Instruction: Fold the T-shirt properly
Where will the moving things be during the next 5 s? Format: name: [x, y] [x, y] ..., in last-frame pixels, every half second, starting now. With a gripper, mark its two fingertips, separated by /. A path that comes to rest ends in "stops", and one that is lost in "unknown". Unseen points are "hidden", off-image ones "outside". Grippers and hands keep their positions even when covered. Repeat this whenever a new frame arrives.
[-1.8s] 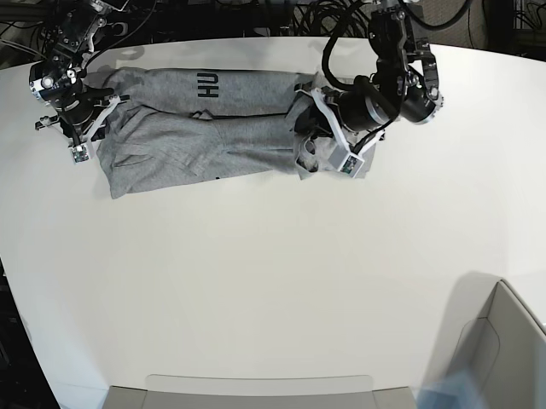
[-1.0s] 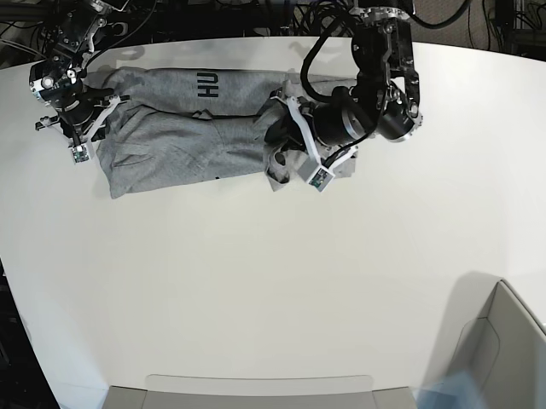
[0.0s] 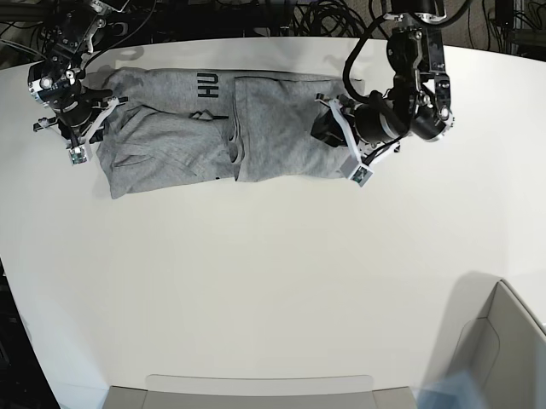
grey printed T-shirt: [224, 129] [224, 129] [224, 129] [224, 129] [224, 129] [224, 129] [226, 129] [183, 141] [165, 144] [189, 148] [213, 151]
robot's left gripper: [319, 131]/[310, 125] [317, 129]/[308, 124] [317, 129]/[308, 123] [317, 128]/[308, 123] [316, 127]/[307, 121] [316, 126]/[307, 121] [316, 126]/[307, 121] [314, 138]/[305, 131] [386, 124]/[377, 120] [401, 123]/[392, 119] [400, 122]/[392, 119]
robot's right gripper: [95, 143]/[90, 144] [110, 165]/[98, 168] [87, 136]/[67, 133] [98, 125]/[81, 120] [123, 132]/[105, 130] [148, 136]/[130, 135] [142, 139]/[140, 139] [95, 149]/[92, 149] [93, 162]/[90, 162] [145, 162]/[142, 164] [212, 158]/[209, 160]

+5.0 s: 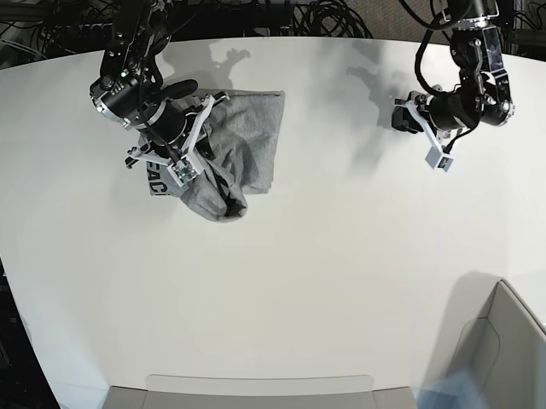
grey printed T-shirt: [213, 151] [224, 147] [235, 144] [243, 141] [242, 141] [243, 139] [248, 131] [247, 130] [246, 124] [259, 118] [260, 145]
robot's left gripper: [400, 122]/[392, 119] [400, 122]/[392, 119] [400, 122]/[391, 119] [400, 123]/[392, 119] [401, 127]/[392, 124] [401, 127]/[392, 124] [383, 158]/[377, 156] [295, 127]/[294, 126] [300, 138]/[299, 138] [271, 180]/[271, 179] [210, 196]/[210, 195]
robot's right gripper: [212, 158]/[209, 160] [262, 151]/[251, 157] [316, 130]/[304, 142] [274, 191]/[273, 192] [211, 152]/[210, 152] [304, 86]/[303, 87] [233, 177]/[232, 178] [186, 183]/[185, 183] [183, 157]/[183, 157] [197, 114]/[196, 114] [234, 103]/[233, 103]

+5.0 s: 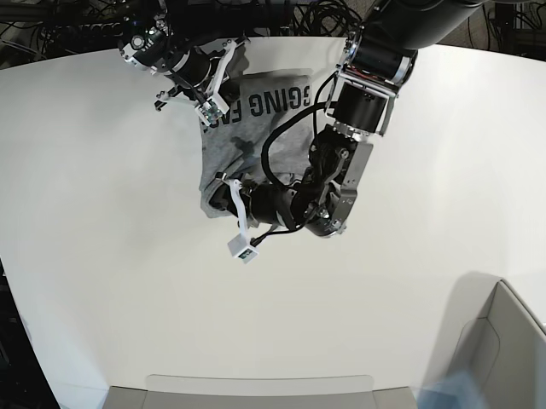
grey printed T-shirt: [260, 145] [259, 147] [258, 148] [258, 148] [258, 146] [286, 155] [312, 163] [316, 165] [345, 179] [401, 189] [426, 193]
robot's left gripper: [210, 196]/[210, 195] [210, 225]/[210, 224] [239, 206]/[239, 206] [252, 147]/[252, 147] [253, 125]/[252, 125] [292, 131]/[291, 131] [336, 166]/[335, 166] [300, 146]/[300, 145] [335, 168]/[334, 168] [403, 187]/[402, 188] [419, 229]/[418, 230]
robot's right gripper: [234, 103]/[233, 103] [229, 134]/[229, 134] [197, 156]/[197, 156] [195, 154]/[194, 154] [199, 144]/[199, 144] [258, 150]/[257, 150] [254, 169]/[253, 169] [161, 151]/[161, 151] [152, 139]/[151, 140] [153, 140]/[153, 140] [152, 146]/[152, 146]

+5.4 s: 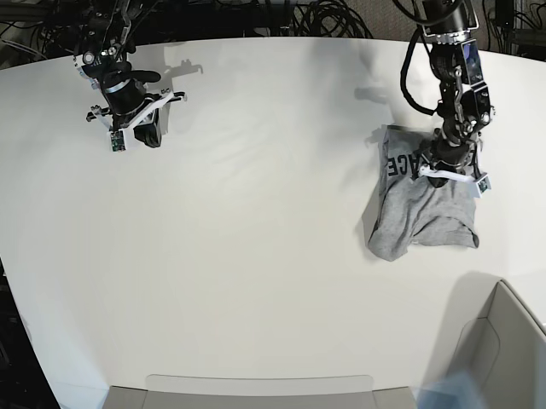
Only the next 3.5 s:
robot's left gripper: [426, 184]/[426, 184] [430, 210]/[429, 211] [421, 95]/[420, 95] [422, 18]/[421, 18] outside outside [382, 0]/[381, 0] outside
robot's right gripper: [152, 145]/[151, 145] [169, 171]/[169, 171] [167, 100]/[166, 100] [161, 44]/[161, 44] [165, 1]/[165, 1] [165, 2]/[165, 2] outside outside

